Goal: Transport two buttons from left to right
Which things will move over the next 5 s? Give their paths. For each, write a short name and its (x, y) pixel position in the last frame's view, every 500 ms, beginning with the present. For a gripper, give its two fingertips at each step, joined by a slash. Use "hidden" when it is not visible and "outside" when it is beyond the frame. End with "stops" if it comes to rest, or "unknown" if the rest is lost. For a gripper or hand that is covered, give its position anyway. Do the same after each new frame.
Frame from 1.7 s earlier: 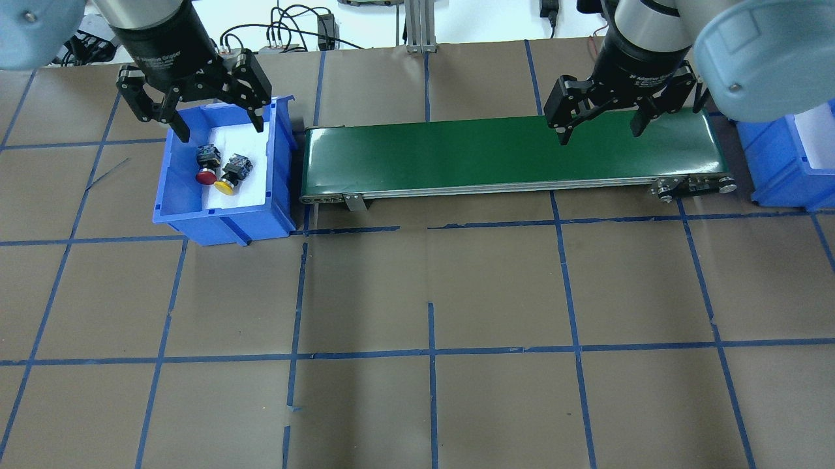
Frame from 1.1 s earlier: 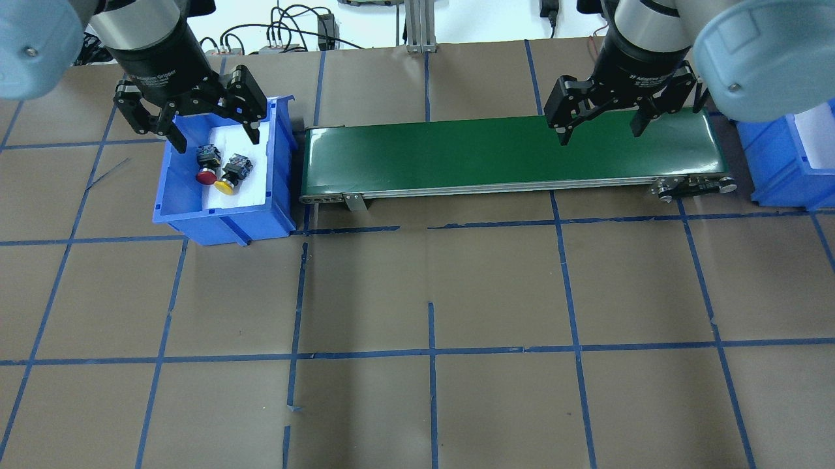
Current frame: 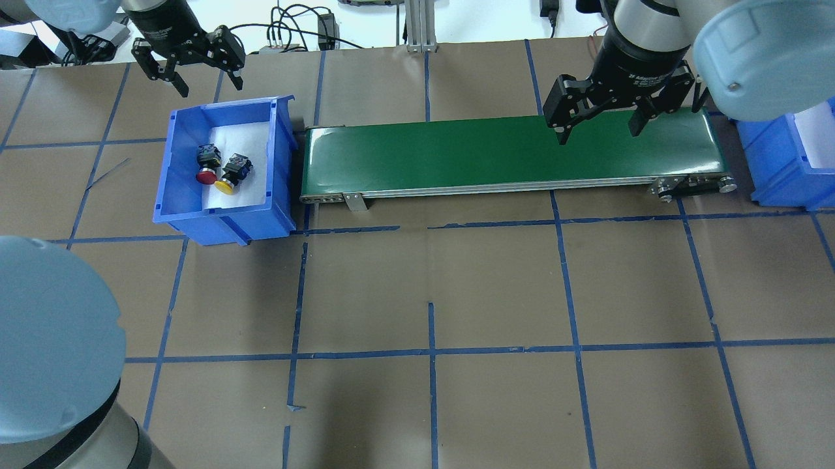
yellow push button: (234, 173) (234, 173) (234, 173) (234, 173) (234, 173) (234, 173) (234, 173) (209, 152) (224, 135) (264, 132) (322, 143)
robot's left gripper: (188, 93)/(238, 86) (206, 110)/(250, 112) (208, 124)/(248, 133) (216, 135)/(253, 145) (223, 147)/(256, 158) (227, 158)/(259, 169) (235, 162)/(251, 167) (215, 137)/(232, 143) (203, 112)/(224, 115) (286, 115)/(307, 115) (360, 132)/(380, 131)

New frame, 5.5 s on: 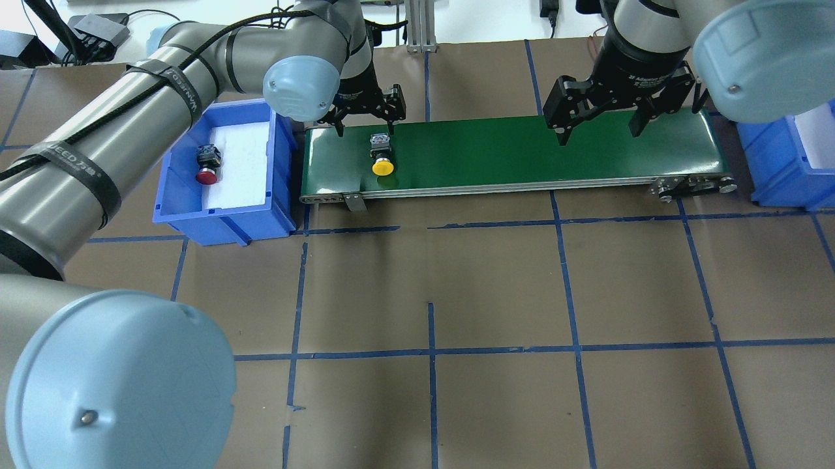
yellow push button: (381, 154) (388, 154) (394, 154) (400, 154) (407, 153) (413, 152) (419, 152) (426, 152) (432, 151) (439, 151) (446, 151)
robot's left gripper: (344, 131)/(387, 129) (245, 105)/(293, 109) (190, 97)/(228, 120) (197, 95)/(226, 125) (202, 96)/(230, 125) (209, 123)/(235, 149) (209, 109)/(231, 138) (212, 107)/(223, 141) (219, 109)/(221, 145) (212, 126)/(210, 161) (207, 137)/(204, 170)

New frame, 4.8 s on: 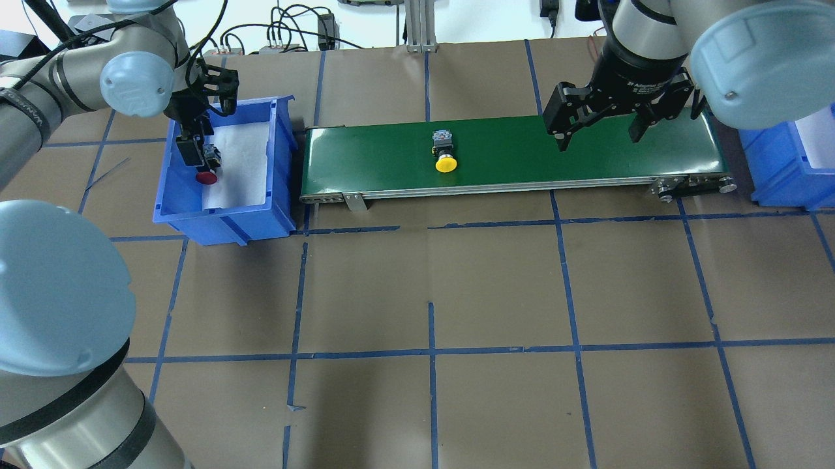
yellow push button: (444, 151) (450, 150) (456, 150) (463, 150) (470, 150) (476, 149) (483, 149) (490, 148) (497, 148) (503, 148) (510, 147)
red push button: (207, 164) (207, 164) (207, 164) (207, 164) (207, 164) (207, 164) (205, 159) (204, 151) (221, 141) (238, 131) (260, 126)
robot's left gripper: (208, 136)/(205, 169) (208, 137)/(205, 171) (212, 138)/(209, 171) (214, 142)/(211, 175) (216, 147)/(213, 179) (216, 148)/(214, 178) (214, 146)/(213, 174) (212, 135)/(210, 164) (208, 122)/(208, 152) (229, 105)/(235, 137) (263, 102)/(276, 134)

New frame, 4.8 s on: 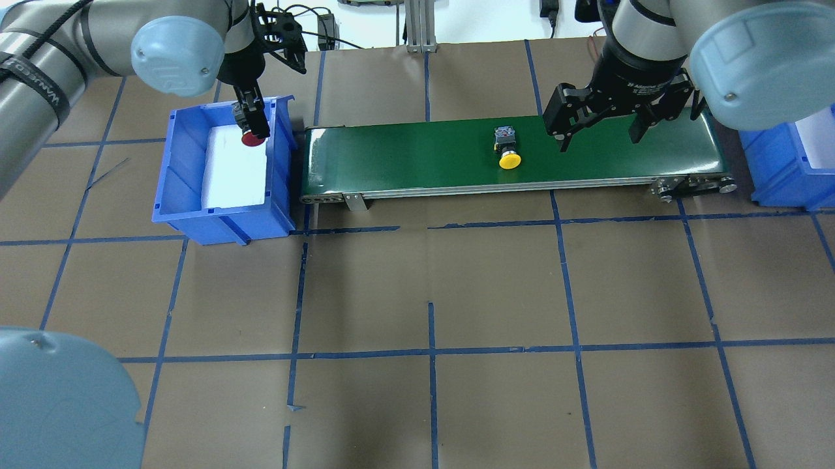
yellow push button: (508, 147) (513, 147) (519, 146) (526, 146) (533, 146) (539, 146) (546, 145) (558, 142) (605, 116) (700, 92) hidden
red push button: (249, 125) (279, 127) (298, 130) (319, 134) (342, 139) (350, 139) (357, 138) (363, 138) (370, 138) (377, 137) (384, 137)
robot's left gripper: (252, 102)/(262, 135) (279, 105)/(297, 135) (292, 111)/(312, 138) (315, 108)/(337, 132) (322, 107)/(347, 137) (304, 104)/(331, 136) (247, 98)/(282, 130) (196, 123)/(253, 142) (173, 126)/(237, 142) (159, 127)/(224, 139) (157, 128)/(224, 136)
robot's right gripper: (563, 147)/(629, 139) (563, 147)/(629, 139) (556, 135)/(616, 125) (546, 119)/(599, 111) (534, 105)/(582, 99) (524, 117)/(568, 112) (528, 131)/(566, 127) (543, 146)/(563, 144) (585, 112)/(604, 109) (676, 86)/(696, 81) (785, 86)/(805, 80)

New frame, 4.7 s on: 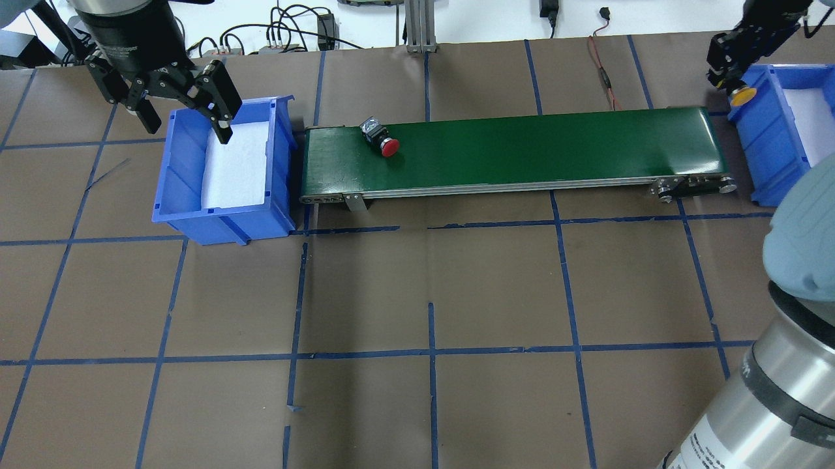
yellow push button: (736, 86) hidden hidden hidden hidden (822, 155) stops
red push button: (380, 137) (387, 137) (393, 137) (400, 137) (407, 136) (414, 135) (421, 135) (429, 135) (435, 134) (442, 134) (449, 134)
robot's left gripper: (160, 130)/(225, 139) (150, 122)/(219, 130) (148, 119)/(217, 127) (122, 142)/(192, 145) (118, 140)/(188, 138) (162, 138)/(228, 131) (170, 129)/(235, 130) (169, 125)/(233, 128) (167, 125)/(232, 129) (169, 134)/(234, 137) (172, 140)/(237, 144)
robot's right gripper: (716, 82)/(736, 76) (815, 89)/outside outside (828, 134)/outside (814, 145)/(833, 141) (807, 152)/(826, 148) (806, 153)/(824, 149) (810, 151)/(832, 147) (832, 133)/outside outside (766, 55)/(798, 41)

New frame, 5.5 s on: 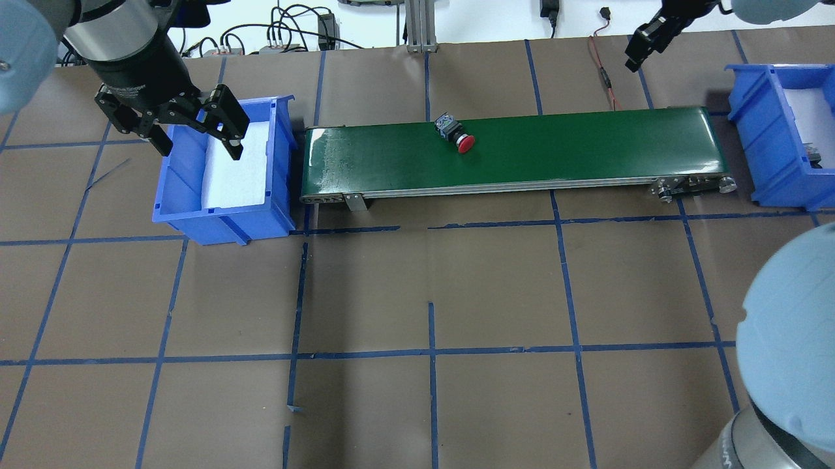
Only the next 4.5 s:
red push button: (455, 134) (462, 133) (468, 132) (475, 133) (486, 134) (494, 134) (499, 136) (503, 138) (508, 138) (512, 137)
robot's left gripper: (173, 152)/(238, 155) (175, 155)/(239, 158) (178, 149)/(241, 151) (174, 146)/(237, 149) (169, 141)/(233, 144) (169, 139)/(233, 142) (169, 136)/(234, 139) (171, 132)/(235, 135) (169, 128)/(234, 131) (168, 126)/(233, 129)
robot's right gripper: (630, 67)/(655, 49) (540, 88)/(560, 67) (486, 110)/(502, 89) (467, 114)/(482, 92) (473, 135)/(488, 115) (484, 140)/(499, 120) (490, 142)/(503, 124) (492, 146)/(505, 129) (496, 143)/(505, 131) (511, 130)/(515, 125)

